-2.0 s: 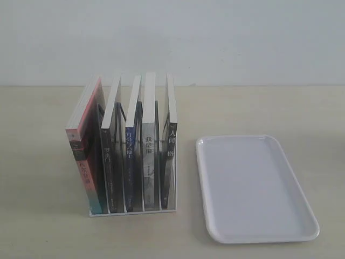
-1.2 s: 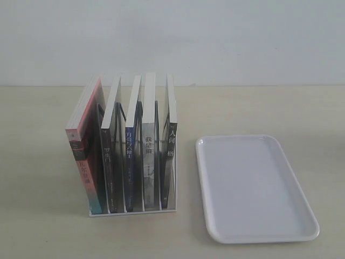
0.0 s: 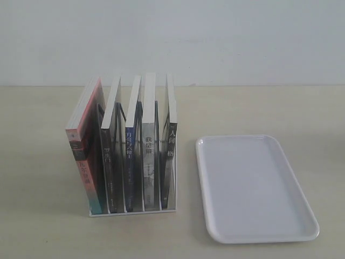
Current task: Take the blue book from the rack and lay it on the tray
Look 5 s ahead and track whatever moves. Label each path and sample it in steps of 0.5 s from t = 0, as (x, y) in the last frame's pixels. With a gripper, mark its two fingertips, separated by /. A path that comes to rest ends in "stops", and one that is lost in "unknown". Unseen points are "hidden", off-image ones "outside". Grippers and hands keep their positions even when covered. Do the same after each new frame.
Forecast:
black book with white title: (169, 141) (169, 141) (169, 141) (169, 141) (169, 141) (169, 141) (169, 141) (168, 127) (165, 113) (165, 105) (166, 98)
robot's right gripper: outside (284, 195)/(284, 195) (235, 163)/(235, 163) (166, 82)/(181, 79) (156, 98)/(185, 91) (157, 105)/(186, 98) (160, 112)/(185, 106) (166, 103)/(173, 102) (157, 69)/(165, 68) (157, 50)/(166, 50) (157, 51)/(165, 50)

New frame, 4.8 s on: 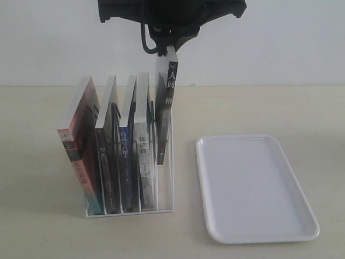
black book with white title: (165, 100) (167, 93) (170, 108) (172, 125) (172, 141) (172, 148) stops
light gray book: (144, 140) (144, 140) (144, 140) (148, 140) (149, 140) (149, 140) (149, 140) (149, 140) (150, 140) (151, 139) (152, 134)
robot's right gripper: (157, 51)/(165, 50) (158, 41)/(167, 41) (162, 56)/(170, 56) (167, 80)/(175, 79) (148, 89)/(183, 85) (141, 75)/(165, 75) (132, 101)/(154, 100) (135, 103)/(157, 102) (138, 115)/(159, 113) (142, 118)/(155, 116) (140, 107)/(152, 106)

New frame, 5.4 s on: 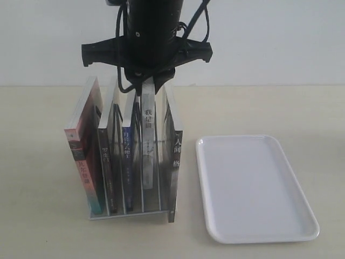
light gray book: (148, 120) (149, 109) (150, 98) (150, 96) (149, 103) (146, 120) (144, 137) (142, 148) stops
robot's right gripper: (135, 92)/(148, 91) (135, 63)/(150, 64) (136, 52)/(151, 53) (136, 52)/(151, 53) (135, 52)/(151, 53) (129, 78)/(143, 77) (125, 91)/(141, 90) (121, 90)/(137, 89) (121, 71)/(139, 70) (102, 71)/(121, 70) (104, 96)/(121, 94)

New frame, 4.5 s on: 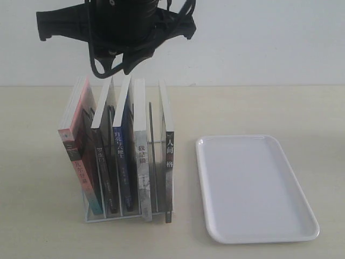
blue book: (125, 142) (125, 142) (125, 142) (125, 142) (125, 142) (125, 142) (128, 142) (129, 134) (128, 99) (132, 64) (148, 19)
robot's right gripper: (102, 71)/(121, 70) (104, 96)/(121, 94) (108, 108)/(124, 106) (111, 106)/(128, 103) (111, 106)/(127, 104) (111, 119)/(127, 116) (116, 121)/(124, 120) (118, 115)/(126, 114) (119, 59)/(128, 59) outside outside

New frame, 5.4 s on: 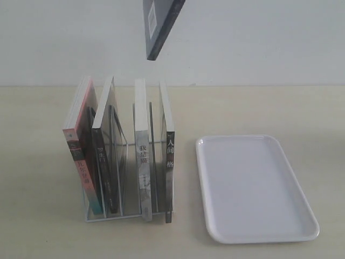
blue book: (164, 2) (193, 6) (249, 8) (280, 19) (277, 40) (270, 77) (272, 91) (265, 110) (258, 129) (245, 139) (245, 152)
robot's right gripper: outside outside outside outside (296, 27)/(298, 15) (286, 70)/(287, 59) (290, 95)/(290, 85) (269, 114)/(270, 105) (264, 130)/(265, 122) (248, 142)/(248, 134) (247, 151)/(246, 144)

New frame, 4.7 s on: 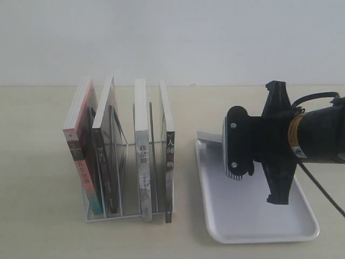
blue book: (244, 144) (245, 156) (251, 173) (252, 179) (252, 182) (252, 185) stops
robot's right gripper: (247, 147)/(247, 140) (251, 151)/(250, 144) (260, 160)/(257, 141) (260, 161)/(259, 125) (274, 117)/(286, 74) (301, 98)/(301, 98) (280, 111)/(281, 111) (280, 111)/(280, 111) (280, 113)/(280, 113) (291, 167)/(291, 167) outside

